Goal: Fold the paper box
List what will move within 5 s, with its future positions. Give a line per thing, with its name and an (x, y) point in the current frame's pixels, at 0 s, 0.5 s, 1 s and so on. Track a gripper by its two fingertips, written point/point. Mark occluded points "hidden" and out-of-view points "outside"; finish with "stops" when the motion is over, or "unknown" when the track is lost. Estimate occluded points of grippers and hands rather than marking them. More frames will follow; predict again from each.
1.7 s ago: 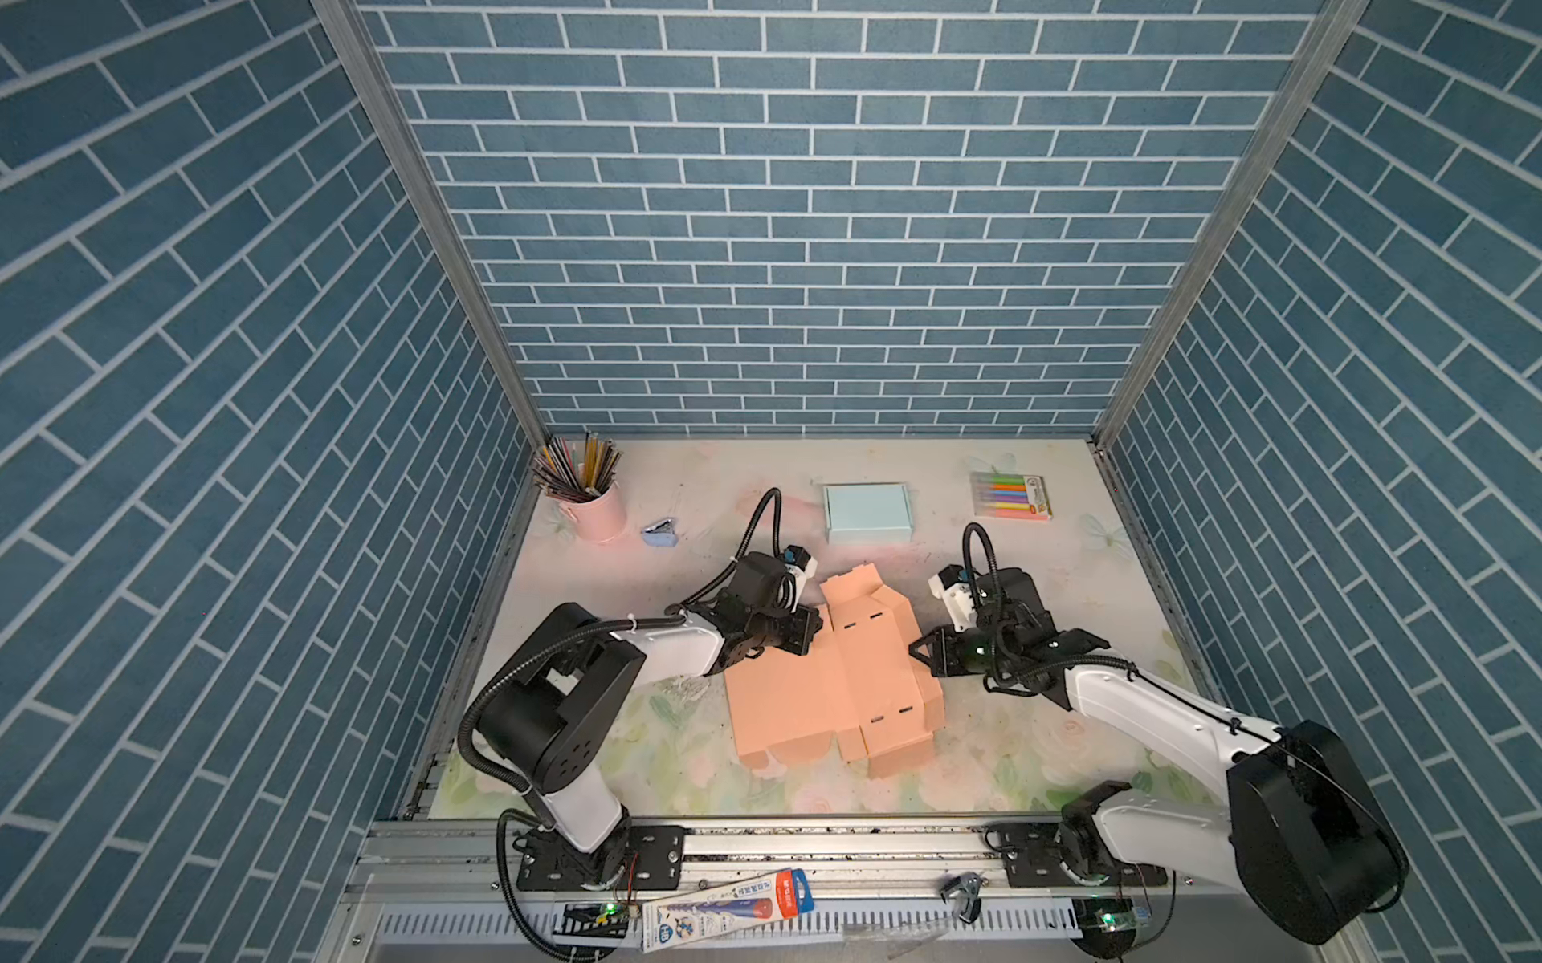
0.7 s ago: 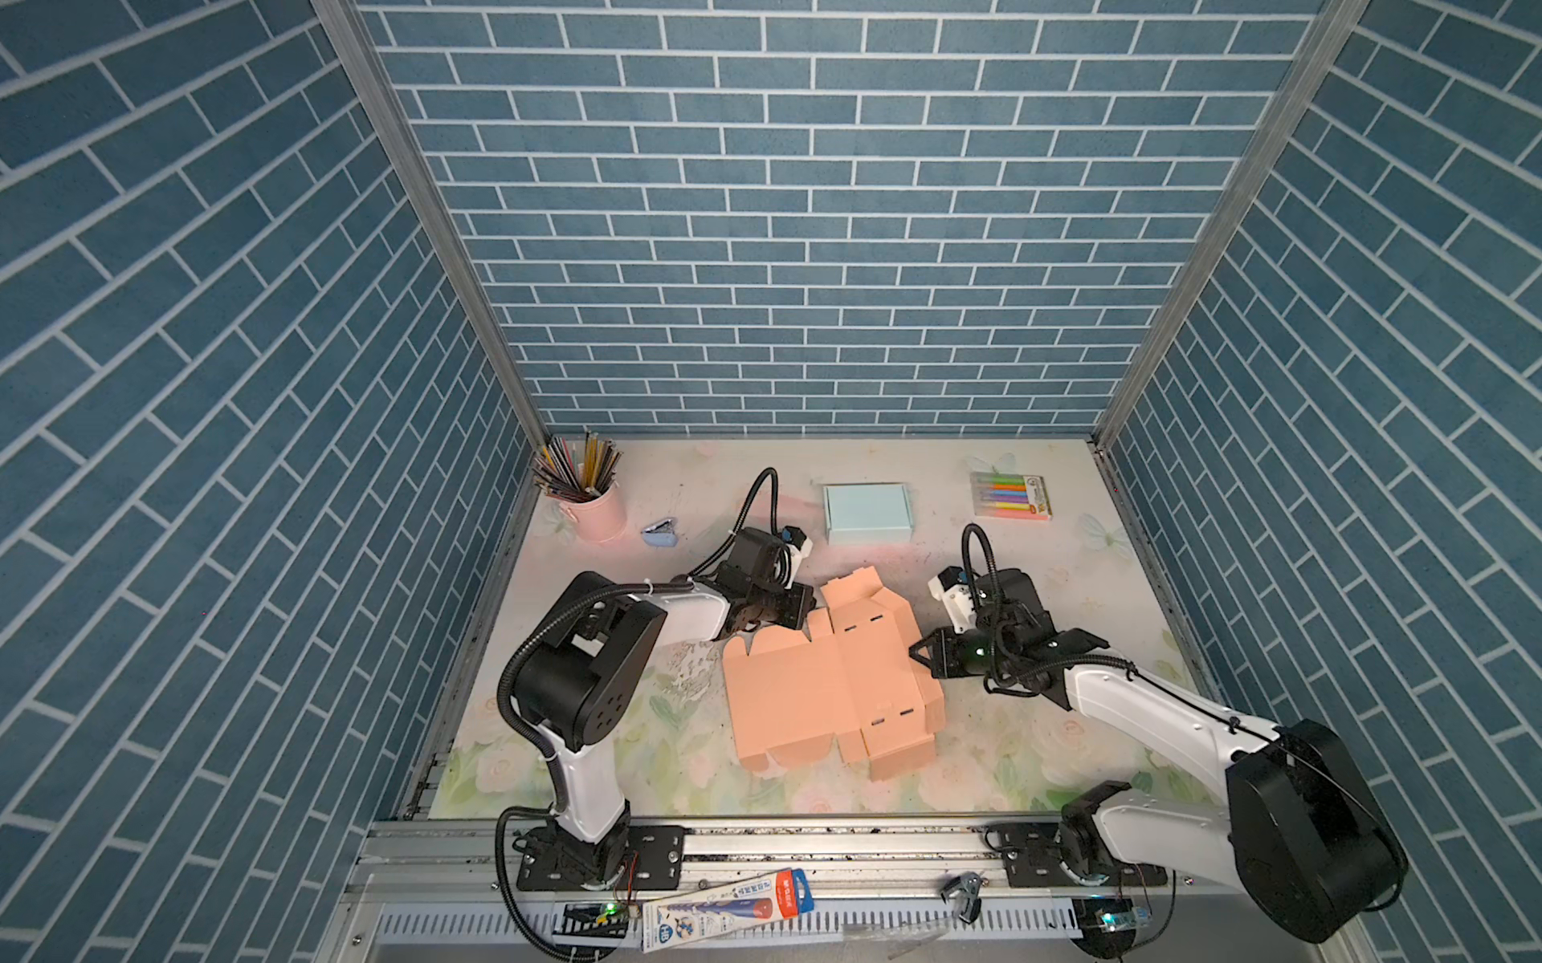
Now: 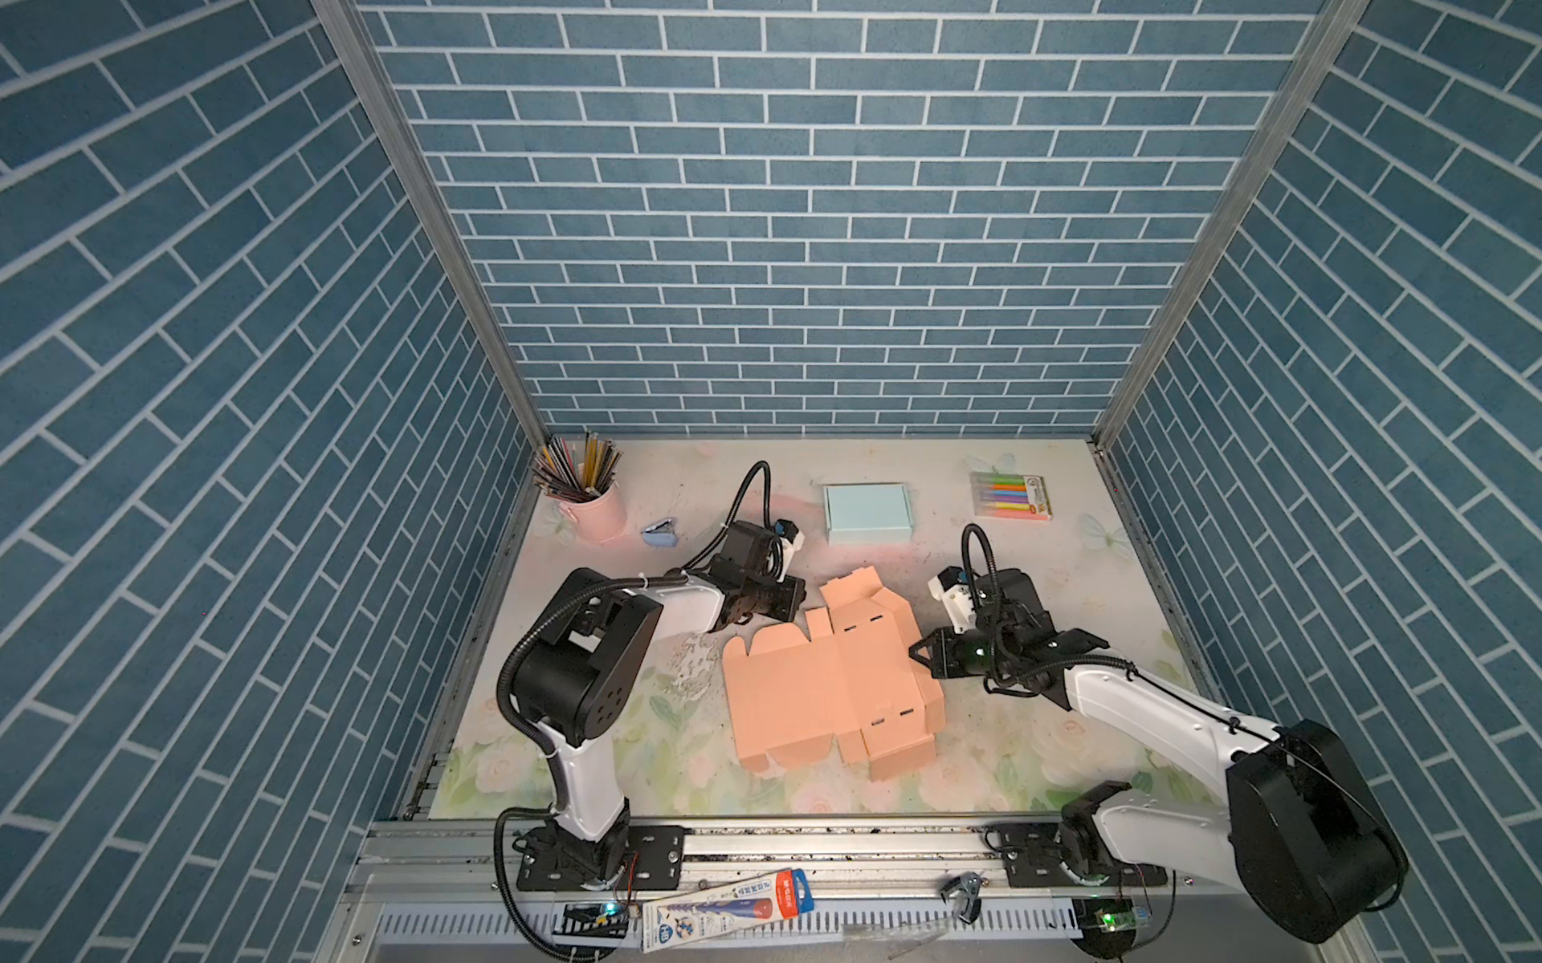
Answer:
robot's left gripper: (804, 596)/(805, 596) (809, 604)/(810, 604) (815, 608)/(815, 608) (824, 623)/(825, 624) (832, 639)/(833, 639) (831, 621)/(832, 621) (805, 579)/(806, 579) (786, 556)/(787, 556) (794, 557)/(794, 557) (807, 574)/(808, 574) (810, 594)/(811, 594)
robot's right gripper: (911, 653)/(912, 653) (911, 653)/(911, 653) (911, 653)/(911, 653) (911, 653)/(911, 653) (911, 655)/(912, 655) (918, 638)/(919, 638) (928, 627)/(929, 627) (906, 620)/(907, 619) (884, 616)/(884, 615) (869, 618)/(870, 617) (867, 610)/(868, 609)

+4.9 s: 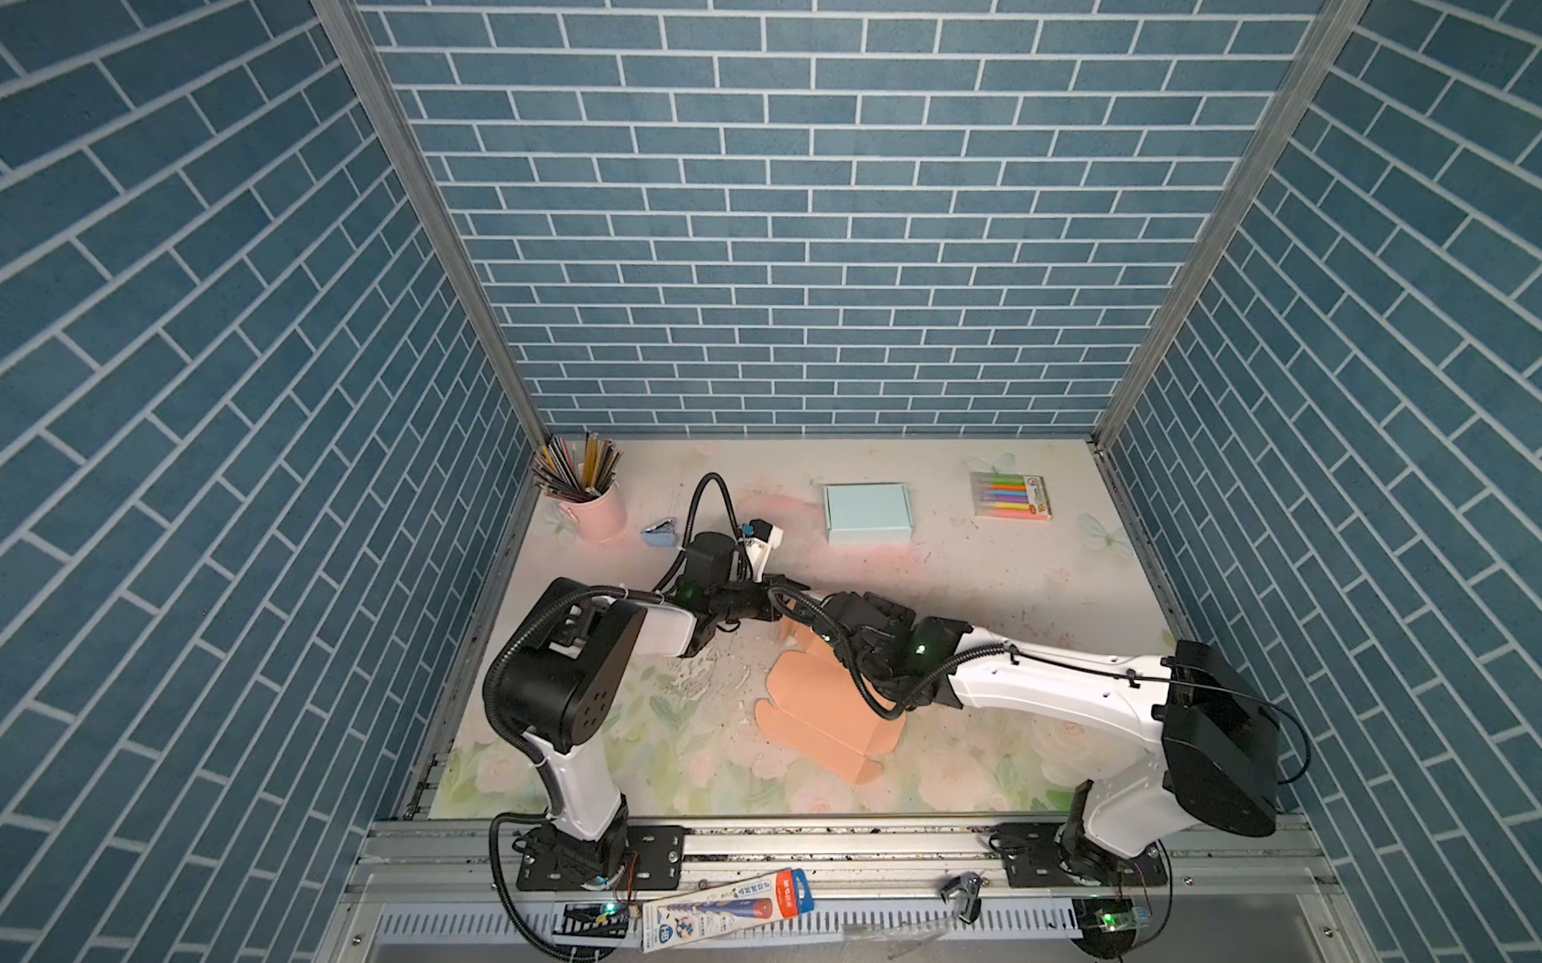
robot's left gripper: (809, 591)/(809, 591) (808, 607)/(809, 607) (806, 624)/(806, 624) (803, 640)/(811, 644) (803, 637)/(815, 645) (800, 633)/(814, 644) (799, 632)/(814, 645) (782, 646)/(798, 659) (767, 620)/(783, 631) (784, 610)/(800, 625) (797, 617)/(811, 632)

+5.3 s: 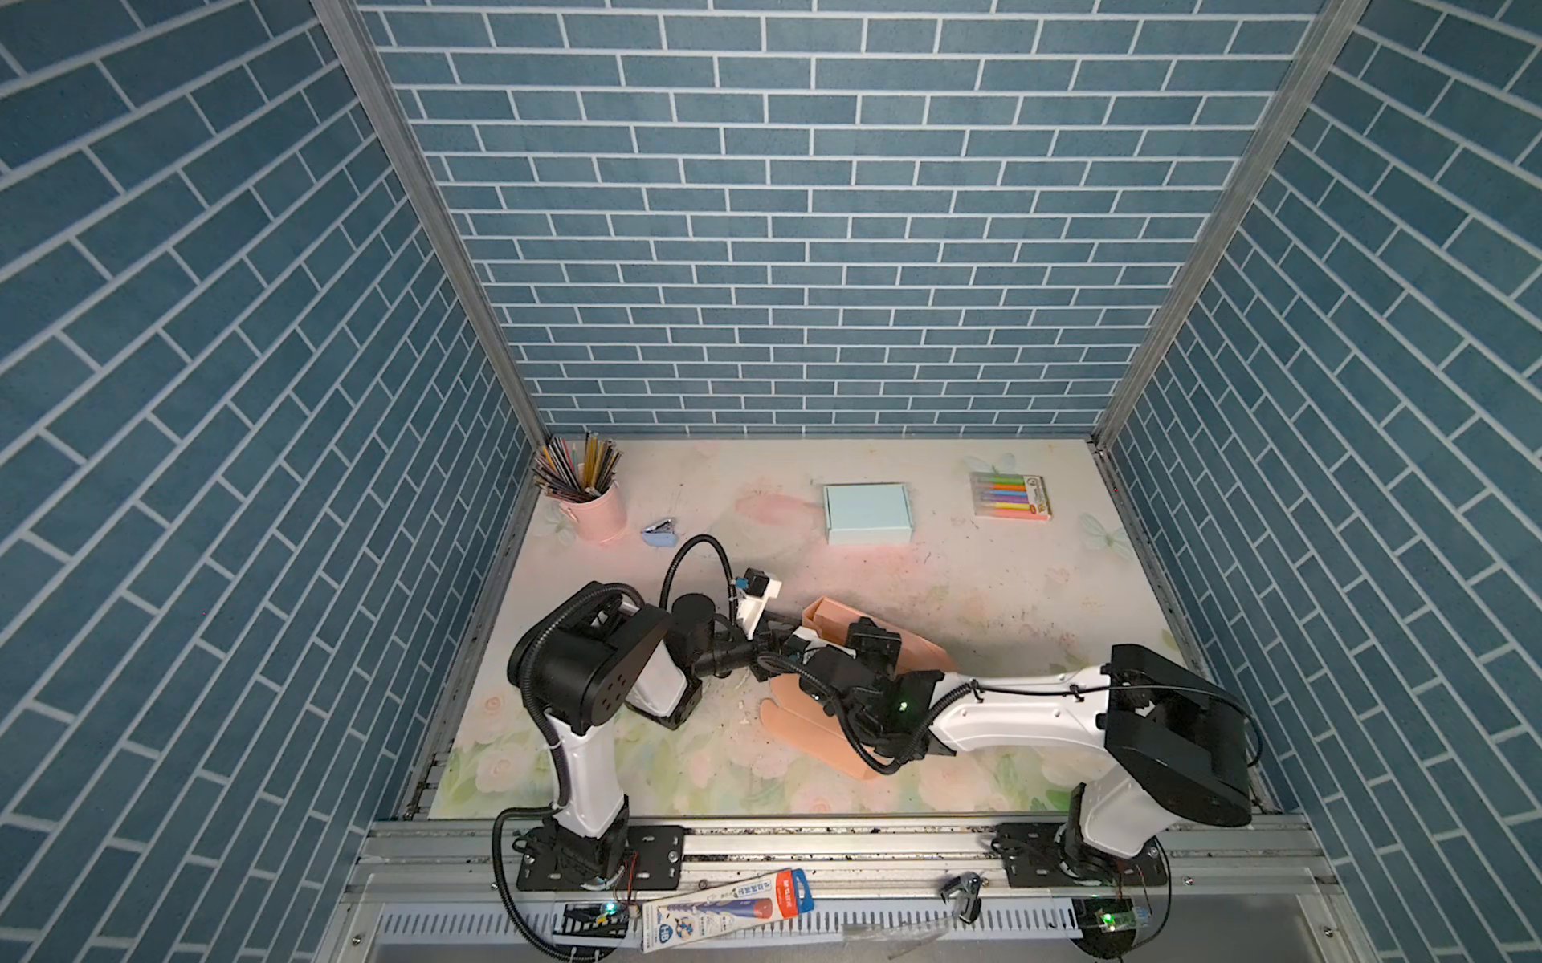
robot's right gripper: (864, 622)/(864, 621) (864, 623)/(864, 622) (864, 624)/(864, 623) (864, 626)/(864, 625) (863, 627)/(864, 626) (867, 634)/(867, 630) (860, 654)/(867, 631) (846, 660)/(864, 621) (876, 595)/(915, 568) (855, 619)/(882, 611) (847, 629)/(866, 625)

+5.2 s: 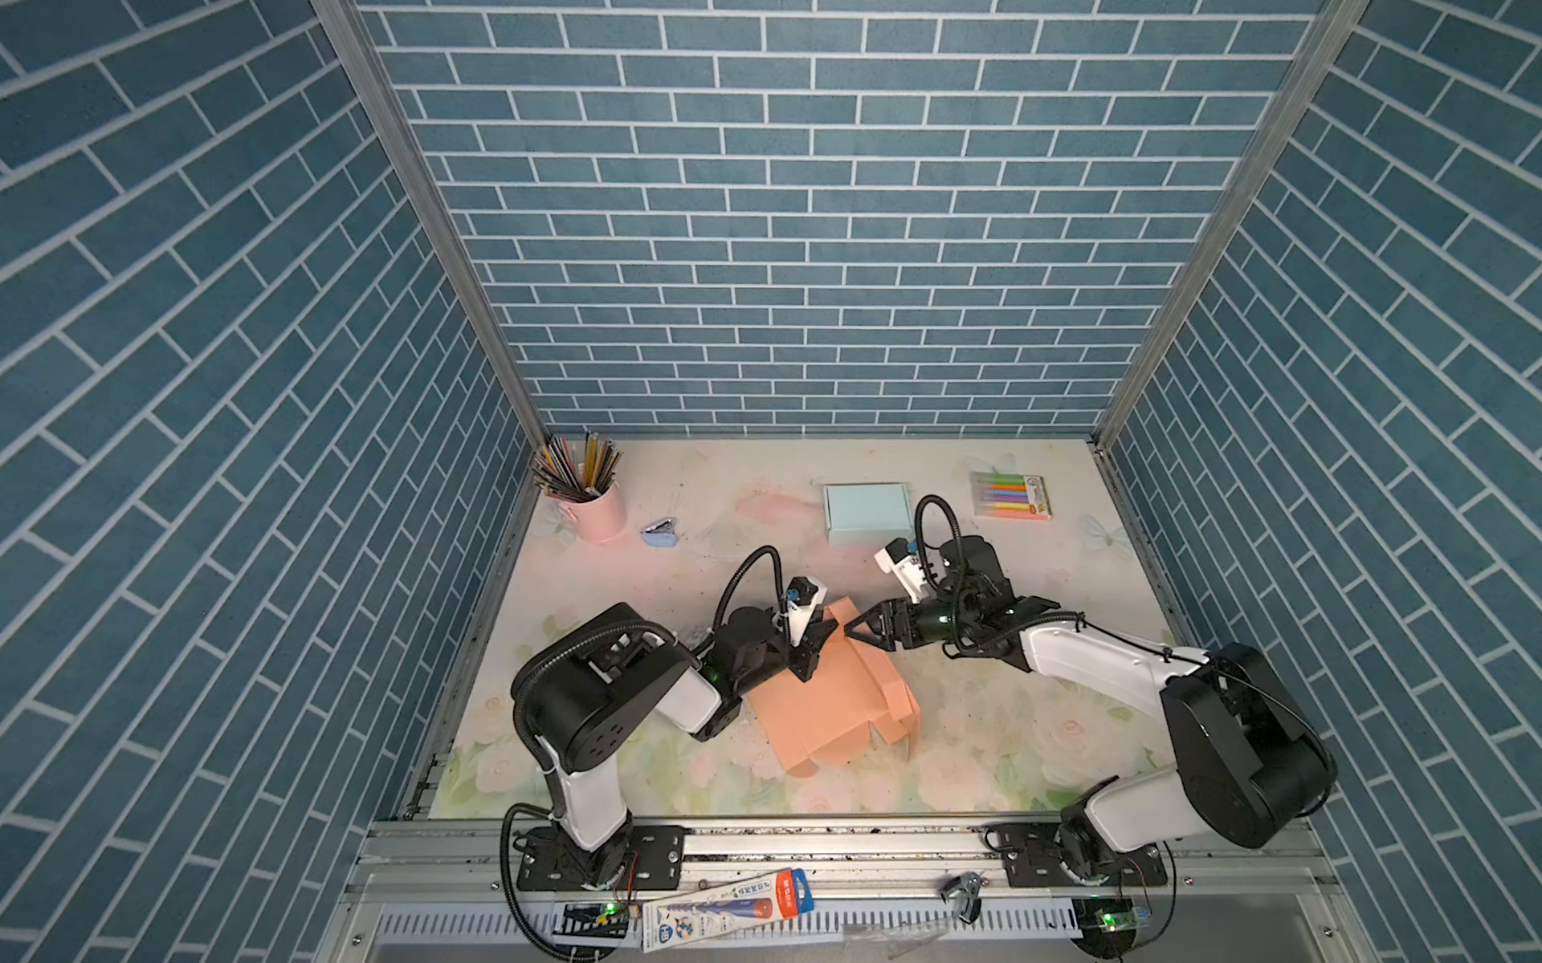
salmon paper box: (834, 689) (834, 688) (826, 686) (824, 689) (824, 691) (830, 692) (838, 688) (842, 669) (846, 649) (837, 645) (828, 642)
robot's left gripper: (830, 615)/(838, 623) (831, 617)/(836, 622) (834, 615)/(838, 618) (831, 619)/(841, 628) (827, 612)/(842, 626) (839, 621)/(843, 625) (833, 621)/(837, 625) (816, 606)/(821, 608) (800, 595)/(804, 595) (781, 593)/(784, 593) (778, 596)/(781, 596)
robot's right gripper: (846, 630)/(864, 626) (845, 630)/(861, 627) (845, 627)/(860, 626) (848, 633)/(863, 632) (850, 635)/(865, 633) (850, 633)/(864, 632) (863, 601)/(880, 596) (895, 573)/(918, 566) (911, 568)/(924, 564) (894, 588)/(896, 587) (877, 592)/(879, 592)

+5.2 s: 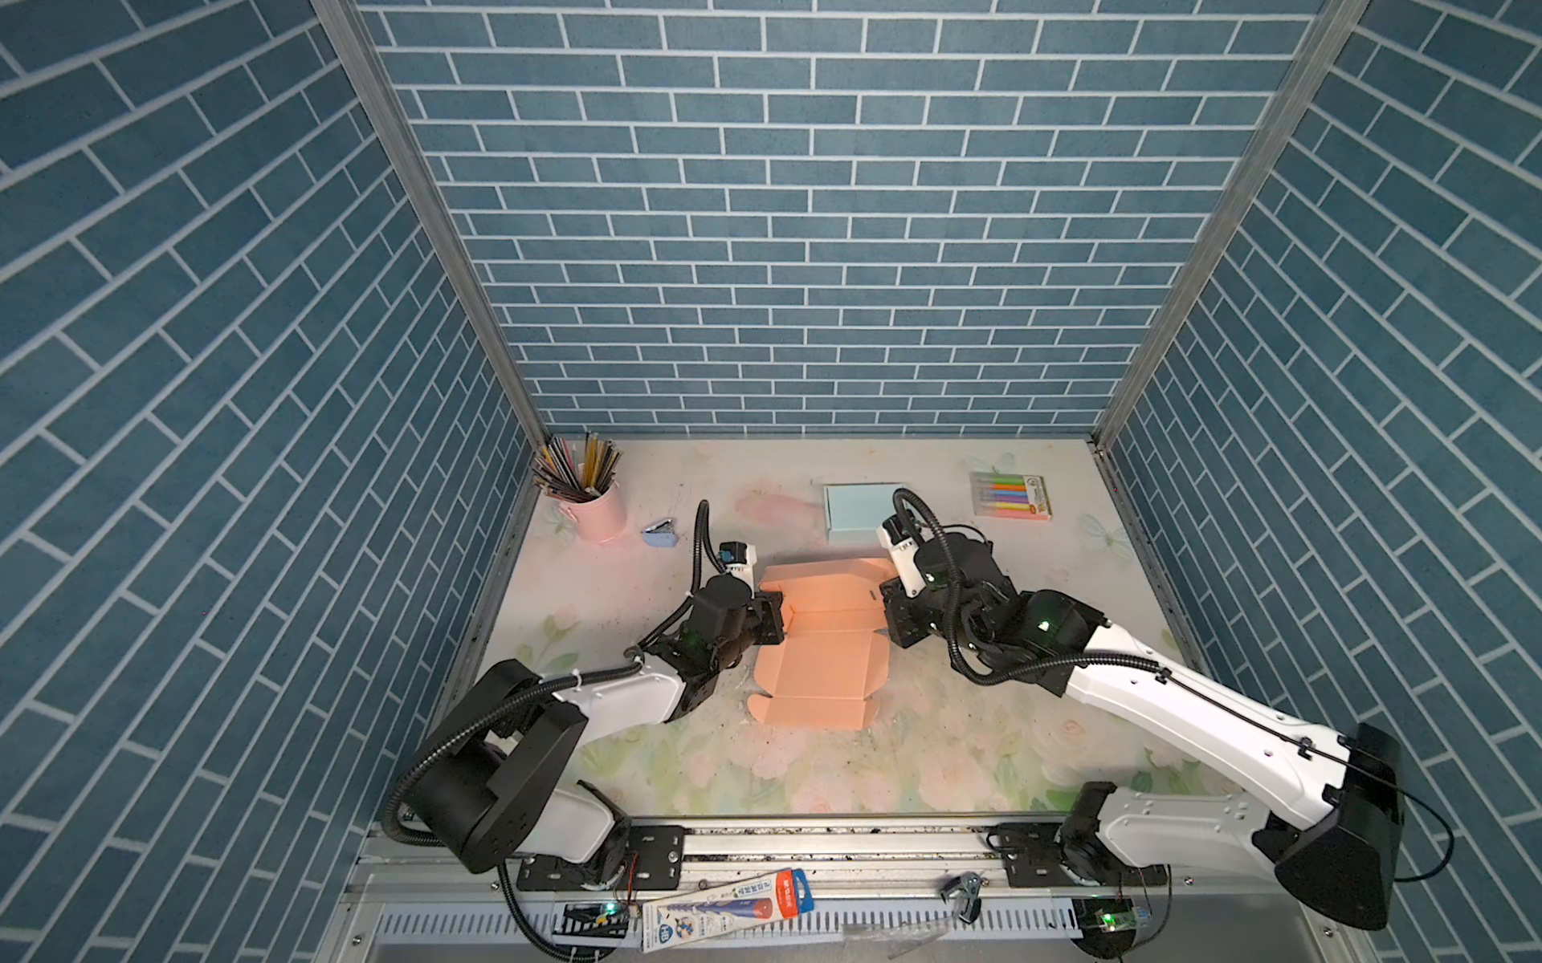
salmon paper box: (824, 640) (824, 640) (823, 639) (819, 635) (812, 624) (805, 614) (802, 613) (799, 612) (798, 620) (798, 631) (799, 637)
robot's left gripper: (777, 596)/(780, 596) (777, 594)/(780, 594) (779, 592)/(782, 592) (774, 585)/(776, 585) (757, 573)/(759, 573) (761, 574)/(763, 574) (763, 575)/(765, 575) (759, 578)/(761, 577) (749, 586)/(751, 586) (766, 595)/(769, 594) (770, 597)/(772, 597)

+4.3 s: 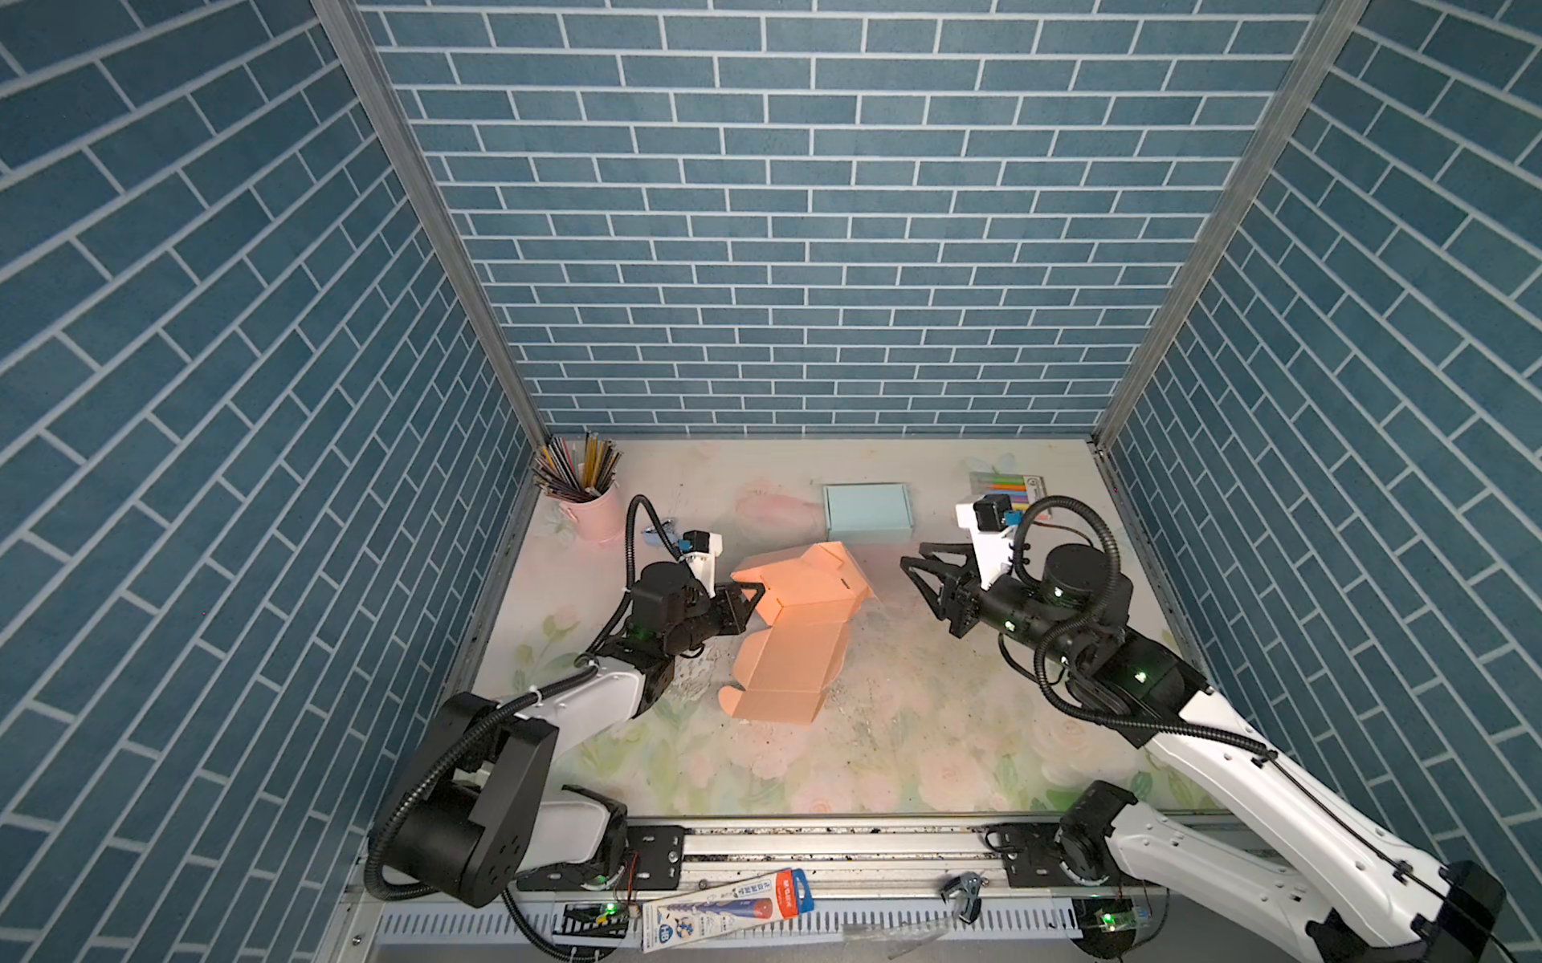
salmon paper box: (798, 628) (798, 634) (799, 640) (800, 645) (800, 644) (803, 645) (811, 649) stops
robot's left gripper: (760, 588)/(763, 588) (769, 597)/(771, 597) (770, 598)/(772, 598) (768, 598)/(770, 598) (771, 601)/(773, 601) (769, 606)/(771, 606) (774, 609)/(777, 609) stops
robot's right gripper: (902, 560)/(919, 548) (868, 600)/(881, 583) (852, 616)/(861, 603) (850, 614)/(862, 602) (832, 608)/(845, 597) (833, 606)/(849, 595) (848, 598)/(862, 589) (868, 582)/(874, 579) stops

